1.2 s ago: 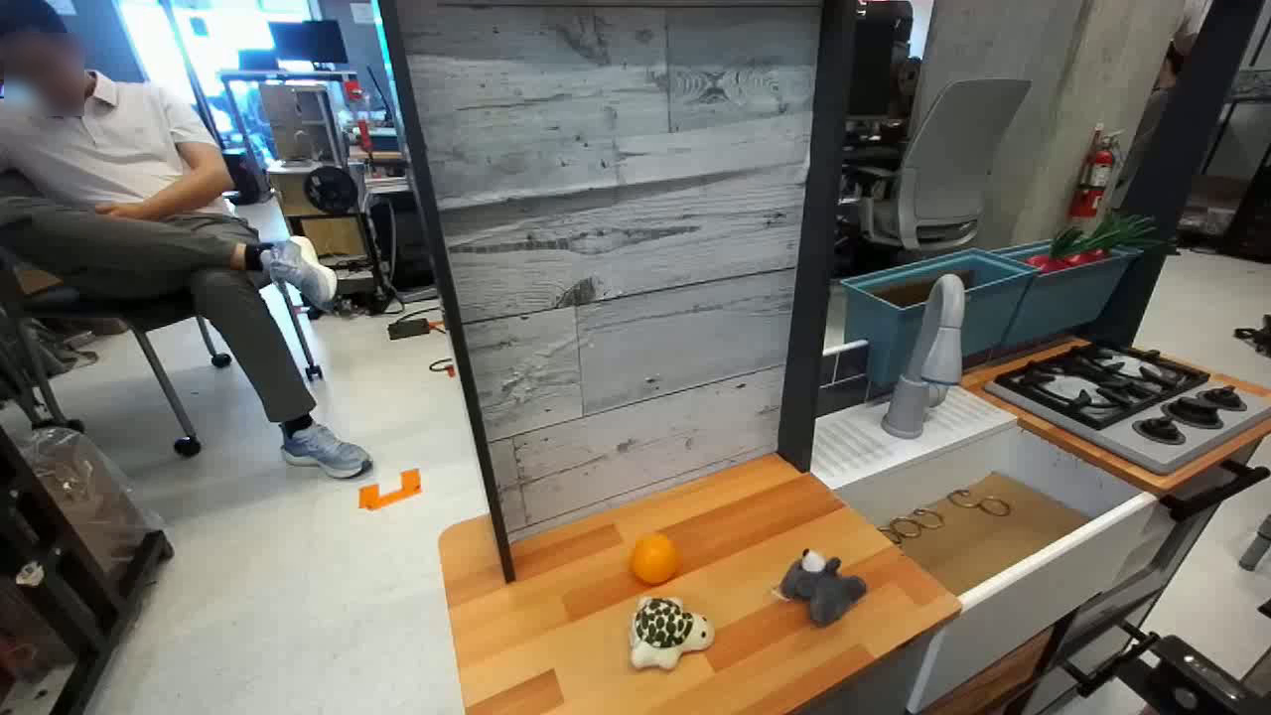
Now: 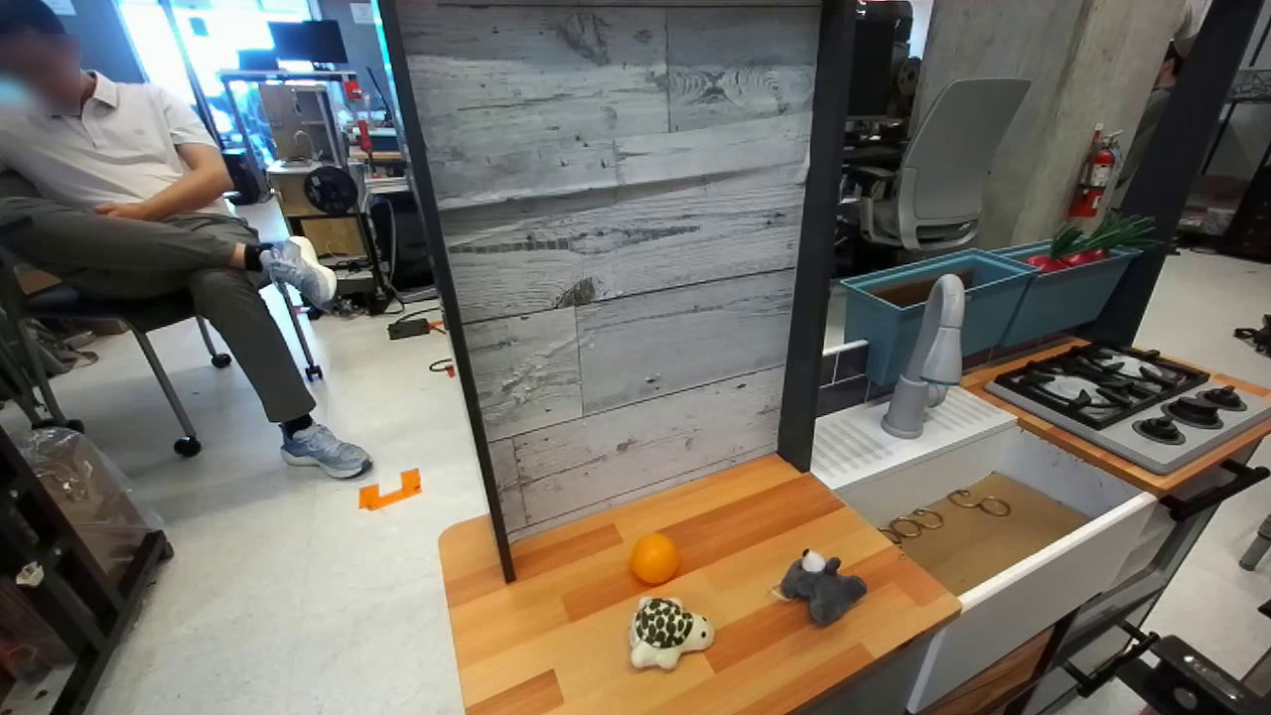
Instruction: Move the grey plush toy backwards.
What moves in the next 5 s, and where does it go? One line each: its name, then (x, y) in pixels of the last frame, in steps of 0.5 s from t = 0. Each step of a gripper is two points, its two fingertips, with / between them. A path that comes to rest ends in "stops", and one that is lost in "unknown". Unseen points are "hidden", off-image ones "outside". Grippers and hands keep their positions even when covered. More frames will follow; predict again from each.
grey plush toy: (820, 588) (820, 588) (820, 588) (820, 588) (820, 588) (820, 588) (820, 588) (815, 587) (798, 572) (751, 497) (755, 474)
gripper: outside (1163, 191)/(1086, 209) (951, 335)/(865, 363) (921, 430)/(834, 468) (924, 481)/(842, 526) (908, 517)/(832, 569) (886, 541)/(815, 595) (862, 571)/(812, 623) (817, 582)/(802, 598) (757, 499)/(748, 506) (766, 484)/(757, 491)

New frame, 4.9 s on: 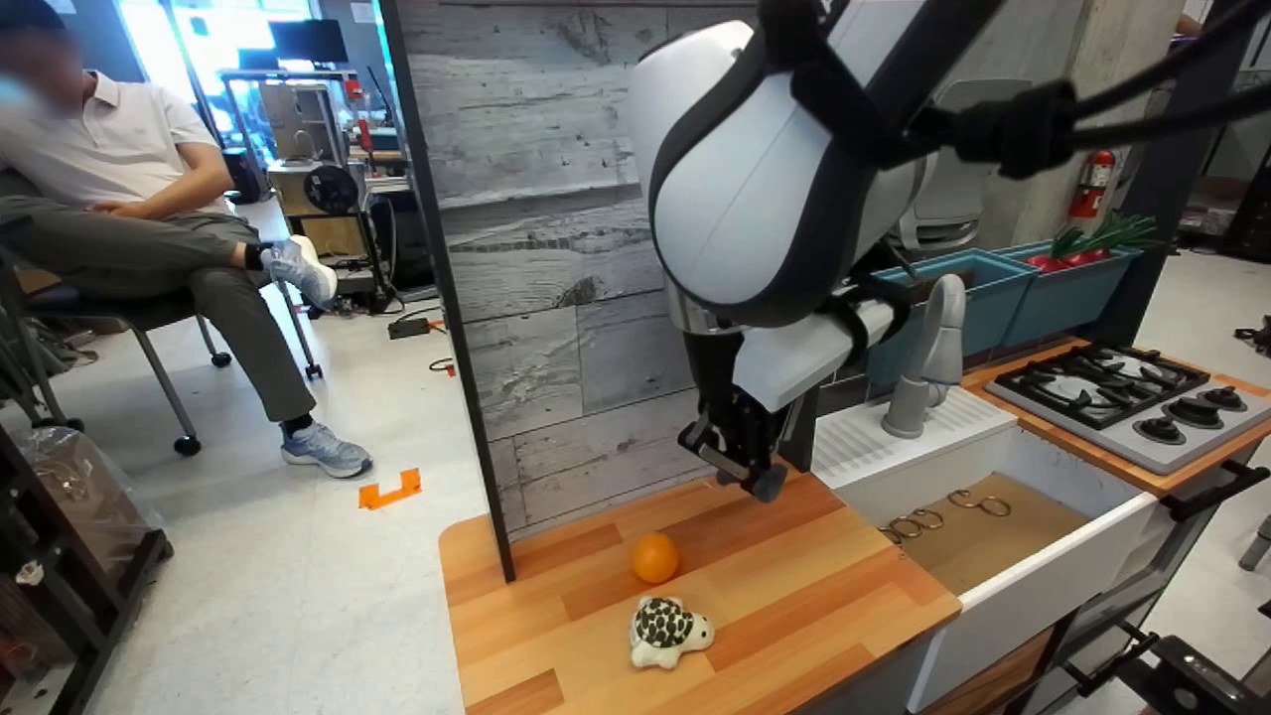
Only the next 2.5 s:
grey plush toy: (753, 473) (760, 486) (767, 503) stops
gripper: (763, 483)/(755, 490) (769, 493)/(762, 500) (777, 497)/(757, 517) (790, 478)/(740, 526) (791, 453)/(722, 497) (886, 459)/(788, 487)

